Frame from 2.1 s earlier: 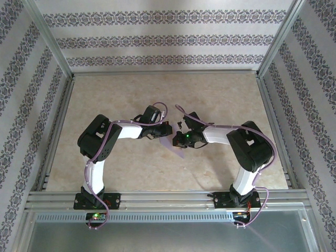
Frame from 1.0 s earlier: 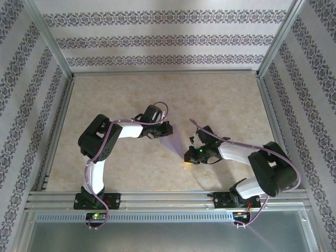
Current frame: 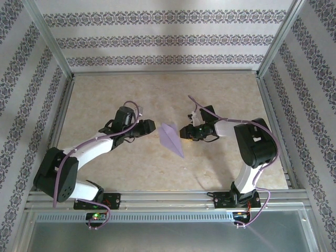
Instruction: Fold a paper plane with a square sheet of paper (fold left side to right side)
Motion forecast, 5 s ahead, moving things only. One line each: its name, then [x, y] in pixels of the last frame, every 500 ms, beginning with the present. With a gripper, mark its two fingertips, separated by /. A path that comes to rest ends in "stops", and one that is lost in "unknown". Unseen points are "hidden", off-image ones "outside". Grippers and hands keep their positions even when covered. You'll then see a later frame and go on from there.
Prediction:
purple folded paper: [171, 138] [176, 128] [178, 119] [171, 113] [166, 111] [166, 109] [166, 108] [168, 108] [171, 110] [174, 114] [178, 125]
robot's left gripper: [150, 128]/[156, 126] [148, 128]/[154, 126] [151, 114]/[158, 111] [161, 105]/[165, 103] [166, 107]/[167, 106] [165, 105]/[165, 105] [165, 104]/[165, 104] [167, 104]/[167, 104] [165, 104]/[167, 104] [134, 107]/[140, 106] [119, 113]/[126, 111]
robot's right gripper: [179, 136]/[183, 137] [178, 135]/[178, 135] [184, 117]/[184, 117] [178, 113]/[178, 113] [173, 112]/[174, 112] [177, 109]/[179, 109] [176, 119]/[181, 121] [169, 116]/[171, 117] [173, 116]/[173, 116] [179, 124]/[180, 123] [187, 132]/[188, 132]

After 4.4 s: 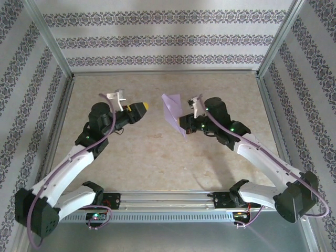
purple folded paper: [174, 112] [177, 123] [181, 135] [182, 139] [182, 139] [182, 139] [178, 137] [175, 137] [175, 141] [174, 145] [172, 148]
robot's left gripper: [142, 106]/[147, 105] [119, 112]/[126, 110] [120, 113]/[127, 111] [126, 115]/[133, 114] [149, 128]/[156, 126] [168, 136]/[173, 133] [173, 130]/[173, 130] [168, 126]/[169, 126] [169, 129]/[170, 129] [168, 132]/[168, 132] [161, 134]/[165, 134]
robot's right gripper: [178, 120]/[178, 120] [187, 131]/[187, 131] [182, 143]/[185, 138] [172, 150]/[181, 141] [193, 127]/[207, 125] [211, 124]/[224, 132] [210, 120]/[219, 128] [190, 127]/[196, 131] [177, 131]/[181, 132] [176, 128]/[178, 128] [174, 132]/[174, 132]

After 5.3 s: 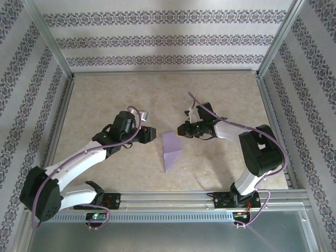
purple folded paper: [172, 149] [173, 148] [175, 147] [175, 146] [176, 146] [177, 146] [178, 147] [179, 145] [182, 142] [184, 140] [184, 140]
robot's left gripper: [151, 131]/[157, 132] [171, 149]/[177, 154] [178, 150]/[184, 156] [174, 152]/[179, 156] [174, 153]/[178, 157] [174, 154]/[176, 156] [175, 158]/[176, 158] [179, 152]/[179, 152] [183, 149]/[183, 149] stops
robot's right gripper: [176, 134]/[177, 134] [181, 129]/[181, 129] [182, 131]/[182, 131] [182, 131]/[182, 131] [182, 131]/[182, 131] [182, 131]/[182, 131] [197, 128]/[200, 129] [204, 134]/[209, 138] [191, 135]/[195, 137] [186, 137]/[191, 139] [185, 135]/[190, 138]

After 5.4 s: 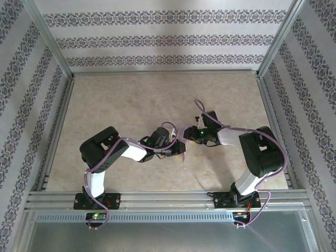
robot's left gripper: [185, 149]/[187, 149] [180, 144]/[183, 144] stops

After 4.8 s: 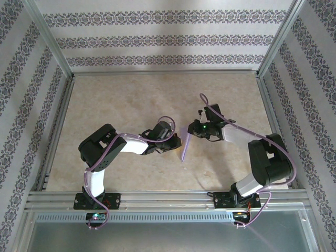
robot's left gripper: [181, 144]/[181, 144] [180, 144]/[181, 144] [181, 144]/[182, 144] [181, 144]/[182, 144] [181, 144]/[183, 144] [177, 139]/[180, 138] [186, 148]/[188, 148] [185, 151]/[186, 151] [184, 153]/[185, 153] stops
robot's right gripper: [188, 131]/[190, 132] [184, 134]/[186, 134] [185, 135]/[187, 135] [187, 138]/[188, 138] [188, 139]/[188, 139] [188, 139]/[188, 139] [188, 139]/[188, 139] [188, 139]/[188, 139] [188, 139]/[188, 139] [188, 139]/[189, 139] [191, 135]/[191, 135]

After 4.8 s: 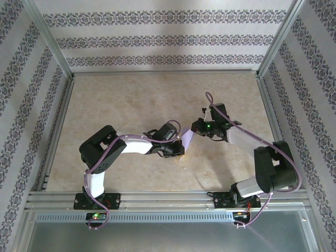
robot's right gripper: [191, 129]/[191, 129] [187, 140]/[187, 140] [185, 141]/[185, 141] [186, 140]/[186, 140] [188, 135]/[188, 135] [191, 130]/[192, 130] [199, 121]/[199, 121] [195, 126]/[195, 126] [184, 141]/[184, 141] [183, 144]/[183, 144] [189, 138]/[189, 138]

